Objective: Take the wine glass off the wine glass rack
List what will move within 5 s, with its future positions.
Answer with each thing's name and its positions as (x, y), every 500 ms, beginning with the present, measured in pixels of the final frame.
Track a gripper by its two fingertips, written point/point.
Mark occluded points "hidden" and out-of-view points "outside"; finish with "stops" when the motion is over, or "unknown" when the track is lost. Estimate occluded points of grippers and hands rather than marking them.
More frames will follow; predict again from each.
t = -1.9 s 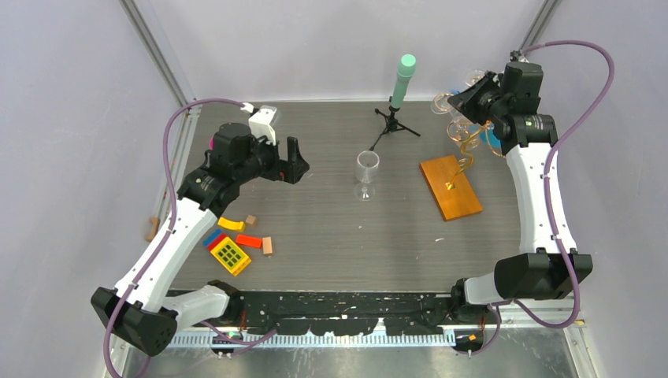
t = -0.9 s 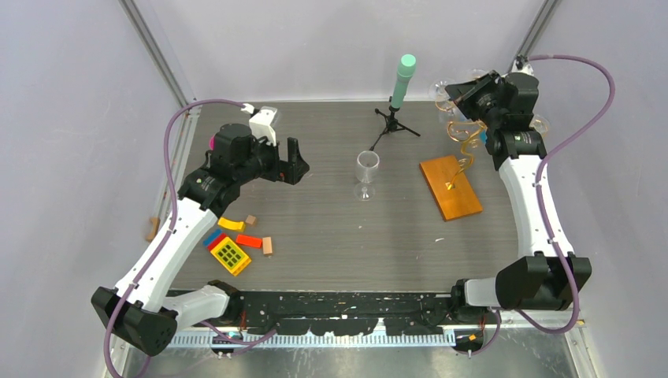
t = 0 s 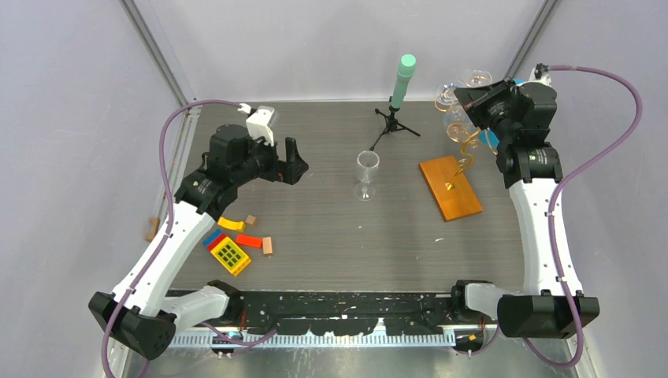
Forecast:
clear wine glass: (454, 116) (436, 116) (366, 124) (329, 148) (309, 165) (289, 147) (274, 134) (270, 130) (274, 129) (297, 138) (323, 157)
robot's left gripper: (278, 157)/(307, 165) (279, 157)/(307, 165) (299, 149)/(323, 158) (309, 144)/(324, 155) (322, 151)/(323, 152) (301, 131)/(303, 132) (260, 109)/(261, 108) (257, 112)/(258, 111) (257, 114)/(259, 110) (260, 140)/(275, 124) (247, 158)/(277, 149)
robot's right gripper: (459, 92)/(459, 92) (447, 94)/(447, 94) (382, 102)/(382, 102) (328, 131)/(328, 131) (318, 134)/(318, 134) (321, 122)/(327, 138) (309, 140)/(318, 153) (299, 139)/(303, 146) (297, 132)/(297, 132) (310, 138)/(310, 138) (319, 164)/(319, 163)

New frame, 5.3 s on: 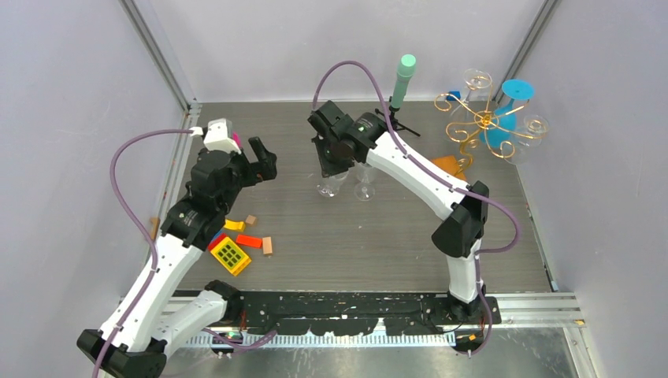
robot's left gripper: (241, 161)/(274, 155) (242, 162)/(275, 157) (242, 163)/(276, 157) (241, 162)/(274, 157) (246, 162)/(279, 161) (253, 161)/(285, 162) (255, 160)/(288, 162) (252, 159)/(285, 161) (248, 158)/(282, 160) stops
robot's right gripper: (327, 175)/(327, 175) (329, 181)/(330, 181) (324, 179)/(332, 176) (319, 167)/(331, 162) (386, 123)/(407, 123) (486, 90)/(519, 106) (501, 82)/(514, 96) (491, 73)/(496, 83) (487, 76)/(491, 86) stops

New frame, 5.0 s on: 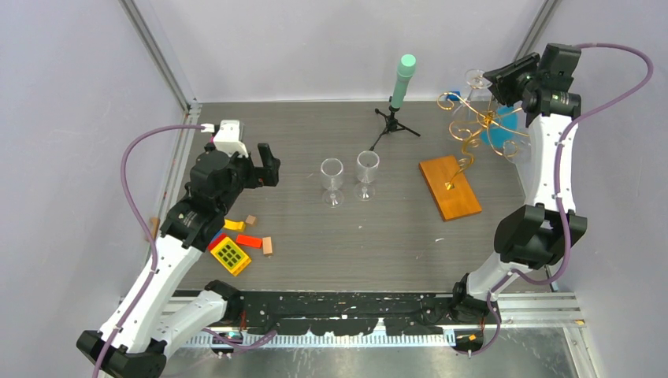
clear champagne flute: (472, 101) (471, 101) (473, 100) (477, 99) (480, 99) (483, 98) (486, 98) (484, 97) (474, 84) (457, 65) (430, 78)
robot's right gripper: (486, 76)/(490, 85) (484, 79)/(485, 81) (488, 79)/(488, 79) (495, 75)/(495, 75) (500, 75)/(500, 75) (501, 71)/(502, 72) (508, 72)/(508, 72) (503, 74)/(503, 74) (493, 60)/(493, 60) (481, 37)/(481, 38) (464, 30)/(464, 30)

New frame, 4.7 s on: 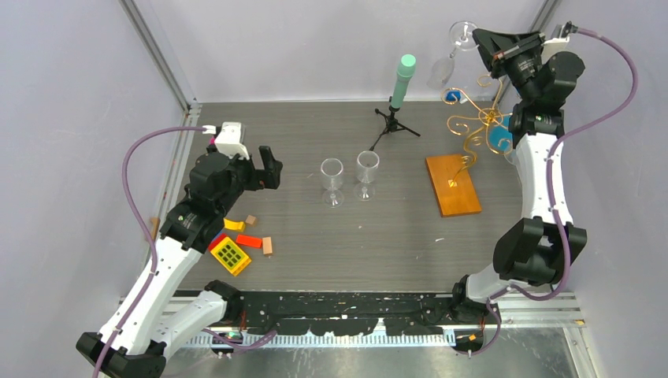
clear champagne flute: (449, 58) (415, 94) (366, 137) (316, 166) (300, 170) (293, 168) (270, 146) (256, 131) (251, 124) stops
robot's left gripper: (247, 160)/(280, 162) (256, 161)/(288, 165) (278, 153)/(305, 164) (293, 146)/(314, 168) (306, 154)/(312, 162) (307, 155)/(308, 156) (270, 123)/(271, 123) (229, 105)/(231, 104) (229, 101)/(230, 101) (216, 99)/(217, 98) (222, 118)/(227, 112)
robot's right gripper: (476, 33)/(476, 33) (442, 52)/(442, 53) (383, 111)/(383, 111) (320, 136)/(320, 136) (308, 135)/(309, 135) (304, 130)/(305, 139) (315, 123)/(323, 138) (297, 132)/(304, 146) (286, 139)/(288, 147) (284, 135)/(283, 135) (283, 135)/(283, 135)

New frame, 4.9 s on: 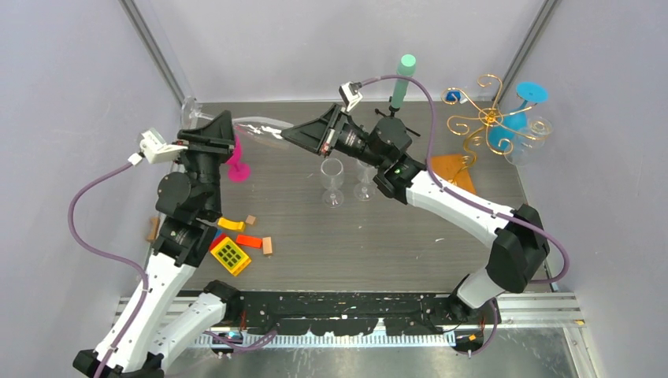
clear champagne flute: (247, 126) (270, 142) (290, 164) (299, 176) (300, 179) stops
robot's left gripper: (221, 116)/(226, 110) (218, 137)/(238, 120) (222, 161)/(254, 149) (208, 167)/(242, 154) (210, 167)/(244, 154) (212, 167)/(246, 155) (214, 167)/(248, 155) (223, 165)/(257, 157) (229, 165)/(263, 158) (234, 162)/(268, 156) (236, 162)/(269, 158)
robot's right gripper: (282, 135)/(283, 135) (291, 139)/(291, 139) (291, 162)/(292, 162) (304, 183)/(305, 183) (301, 183)/(305, 181) (289, 176)/(301, 171) (289, 154)/(308, 147) (397, 74)/(423, 77) (525, 83)/(549, 102) (557, 111)/(577, 137) (544, 121)/(562, 147)

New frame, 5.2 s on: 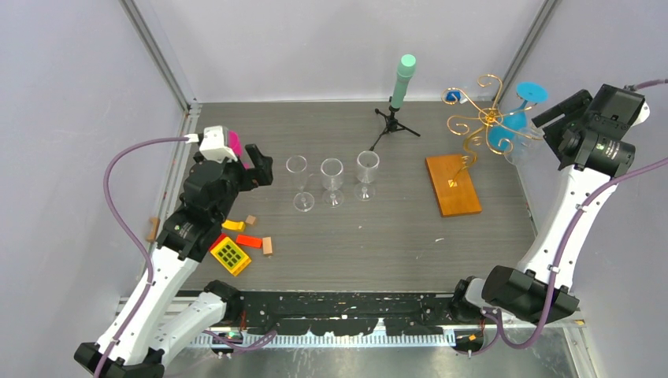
clear wine glass: (526, 142) (526, 142) (526, 142) (526, 142) (527, 142) (527, 143) (530, 144) (531, 144) (533, 145) (537, 151) (537, 157)
blue plastic wine glass: (515, 119) (515, 119) (515, 119) (515, 119) (515, 119) (515, 119) (515, 119) (515, 119) (515, 119) (522, 123) (529, 127)
robot's right gripper: (539, 121)/(556, 146) (540, 126)/(551, 143) (545, 127)/(551, 141) (545, 125)/(552, 143) (543, 128)/(547, 137) (546, 130)/(548, 136) (549, 130)/(552, 135) (548, 127)/(550, 131) (551, 128)/(551, 131) (554, 134)/(555, 136) (553, 139)/(553, 141)

